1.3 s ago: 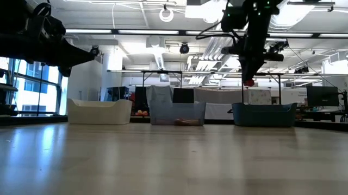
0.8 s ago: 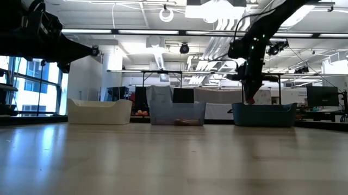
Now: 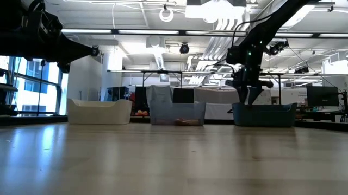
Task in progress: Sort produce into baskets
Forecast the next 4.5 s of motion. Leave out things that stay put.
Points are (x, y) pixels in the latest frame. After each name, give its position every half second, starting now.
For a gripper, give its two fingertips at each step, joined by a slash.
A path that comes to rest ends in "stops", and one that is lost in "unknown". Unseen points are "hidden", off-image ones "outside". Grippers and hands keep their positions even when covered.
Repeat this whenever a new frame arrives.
robot's left gripper: (93, 52)/(93, 52) (92, 51)/(92, 51) (92, 54)/(92, 54) (95, 62)/(95, 62) stops
robot's right gripper: (242, 107)/(249, 107) (230, 74)/(230, 74) (242, 66)/(242, 66) (258, 61)/(258, 61) (263, 66)/(263, 66) (263, 69)/(263, 69) stops

